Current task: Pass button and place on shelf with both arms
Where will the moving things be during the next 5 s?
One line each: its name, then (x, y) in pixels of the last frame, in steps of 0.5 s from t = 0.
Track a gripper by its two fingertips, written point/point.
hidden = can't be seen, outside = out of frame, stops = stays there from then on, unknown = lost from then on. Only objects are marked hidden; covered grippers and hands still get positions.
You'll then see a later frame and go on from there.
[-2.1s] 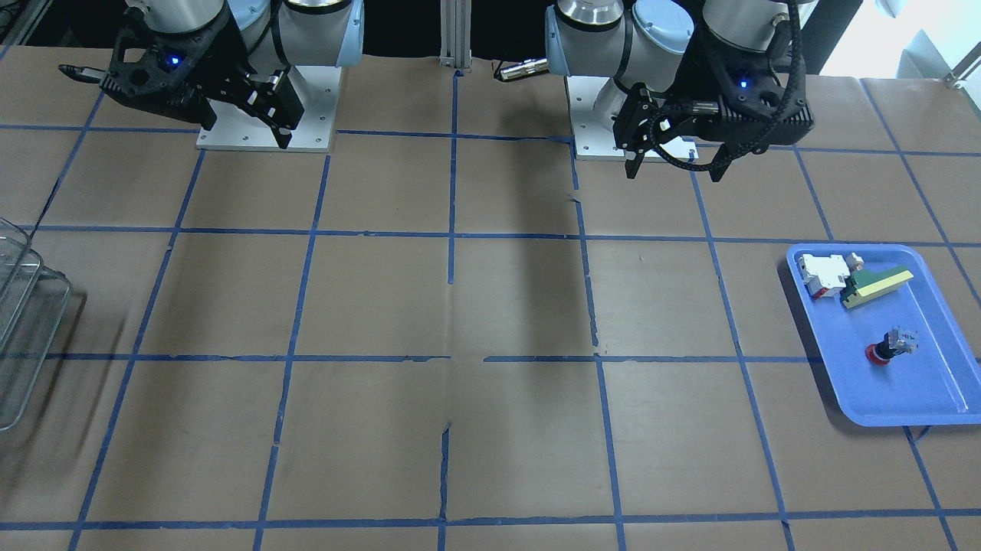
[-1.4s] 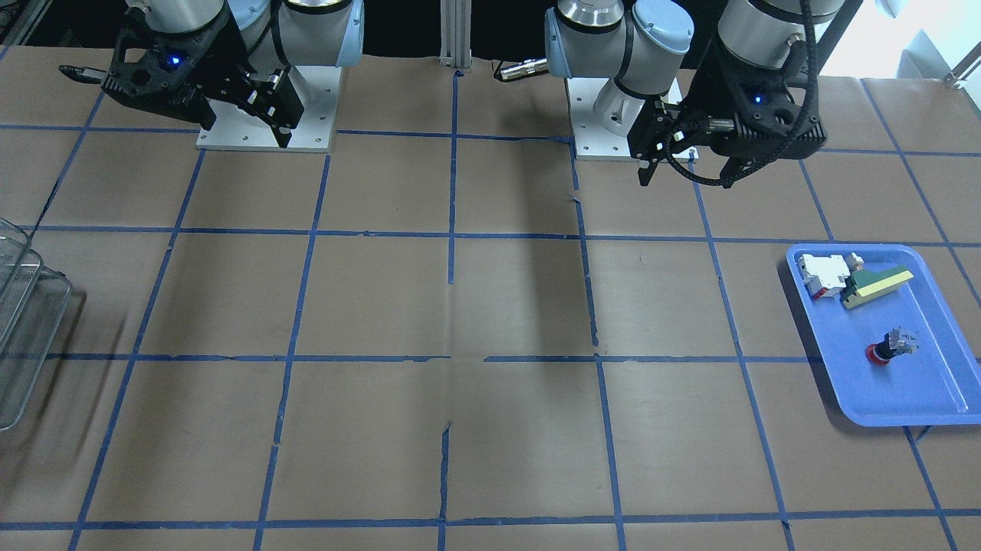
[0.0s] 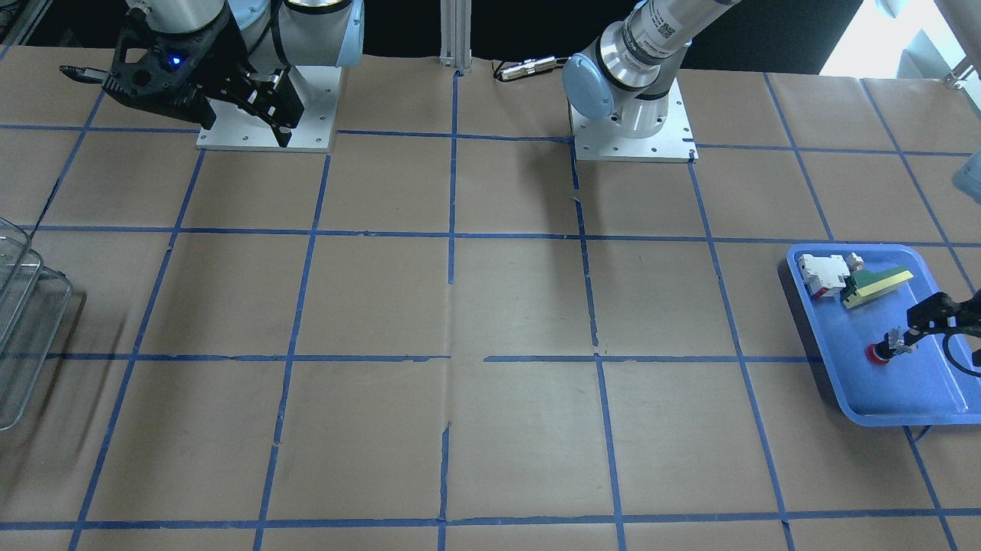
red push button: (892, 346) (892, 346) (892, 346) (890, 333) (825, 301) (713, 257) (601, 213) (516, 184) (457, 169) (435, 176) (418, 176)
robot's left gripper: (968, 363)/(906, 344) (933, 366)/(878, 345) (919, 355)/(869, 336) (903, 345)/(883, 338) (874, 303)/(856, 295) (756, 263)/(742, 251) (612, 217)/(601, 202) (521, 188)/(510, 170) (469, 170)/(458, 151) (446, 186)/(434, 169) (435, 180)/(424, 163)
robot's right gripper: (282, 143)/(213, 125) (283, 143)/(215, 125) (283, 144)/(216, 126) (272, 150)/(218, 125) (291, 152)/(263, 121) (339, 150)/(329, 116) (358, 175)/(360, 132) (354, 199)/(361, 147) (350, 203)/(365, 147) (356, 200)/(372, 141) (364, 202)/(378, 142)

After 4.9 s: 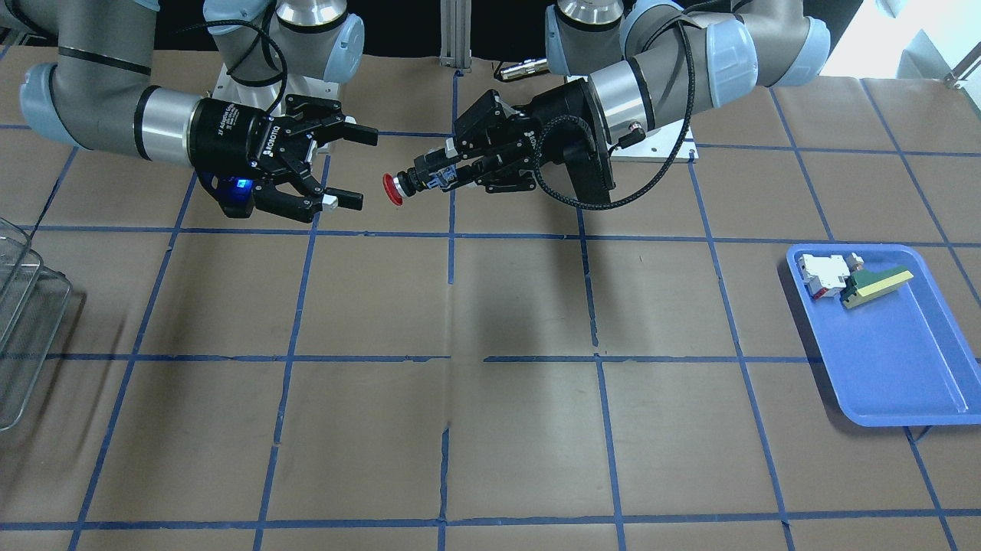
red push button: (420, 181) (413, 165) (411, 160) stops
robot's left gripper: (437, 183)/(425, 166) (429, 169)/(418, 150) stops
robot's right gripper: (362, 201)/(377, 141) (378, 198)/(388, 138) (388, 191)/(395, 132) (391, 176)/(398, 115) (392, 169)/(399, 109) (391, 166)/(398, 106) (384, 160)/(392, 100) (385, 149)/(390, 90) (385, 150)/(390, 90) (380, 144)/(387, 82) (377, 148)/(382, 89)

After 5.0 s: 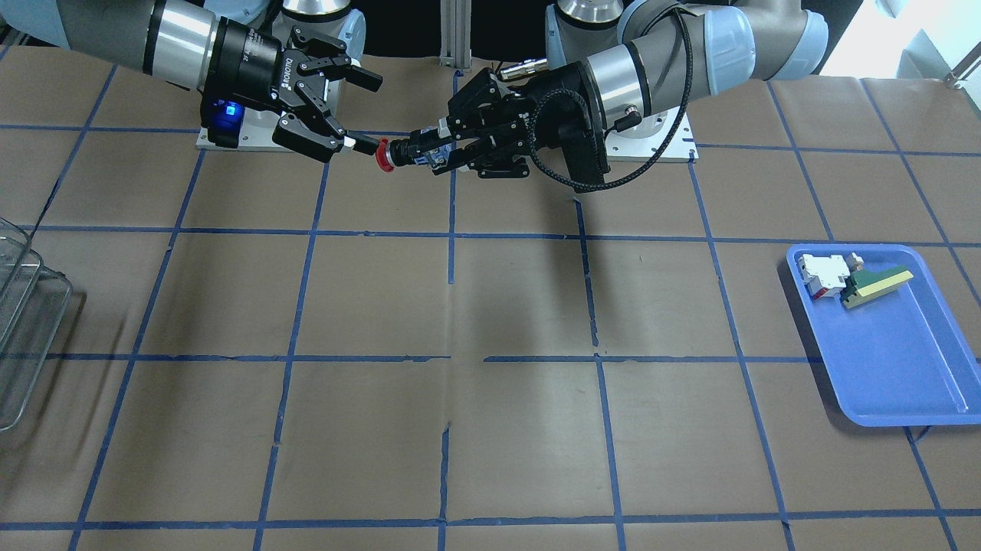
red push button: (414, 153) (414, 153) (414, 153) (414, 153) (414, 152) (414, 151) (415, 148) (418, 142) (422, 138) (424, 136) (395, 146)
robot's left gripper: (428, 166)/(417, 147) (429, 167)/(417, 147) (429, 168)/(418, 148) (429, 167)/(418, 147) (429, 167)/(418, 147) (429, 166)/(418, 146) (429, 166)/(417, 146) (429, 165)/(417, 145) (429, 165)/(418, 145) (429, 165)/(417, 144) (445, 174)/(417, 124)
robot's right gripper: (377, 148)/(382, 89) (389, 148)/(393, 89) (387, 152)/(392, 94) (384, 161)/(389, 103) (382, 165)/(388, 106) (386, 168)/(391, 110) (398, 170)/(401, 112) (404, 164)/(405, 119) (408, 155)/(409, 127) stops

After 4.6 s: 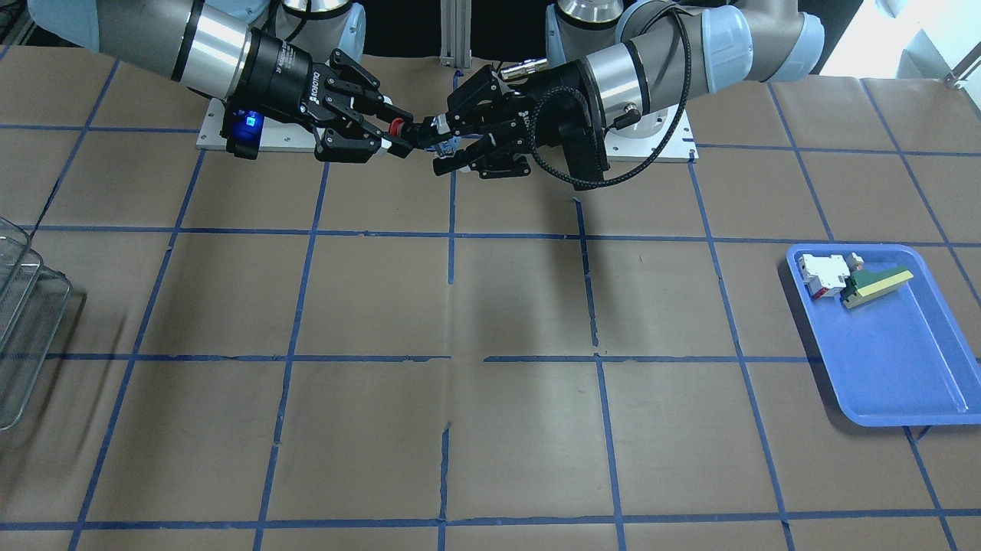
red push button: (425, 136) (390, 148) (355, 159) (257, 170) (135, 181) (8, 199) hidden hidden hidden hidden hidden
robot's left gripper: (429, 165)/(416, 144) (448, 176)/(419, 122) (489, 208)/(460, 159) (583, 293)/(554, 265) (693, 312)/(647, 306) (740, 238)/(668, 241) (738, 211)/(659, 210) (749, 198)/(674, 198) (739, 184)/(664, 183) (734, 188)/(659, 186) (738, 194)/(661, 192)
robot's right gripper: (408, 155)/(409, 128) (404, 157)/(405, 132) (349, 177)/(350, 154) (244, 190)/(239, 174) (118, 193)/(97, 182) outside outside outside outside outside outside

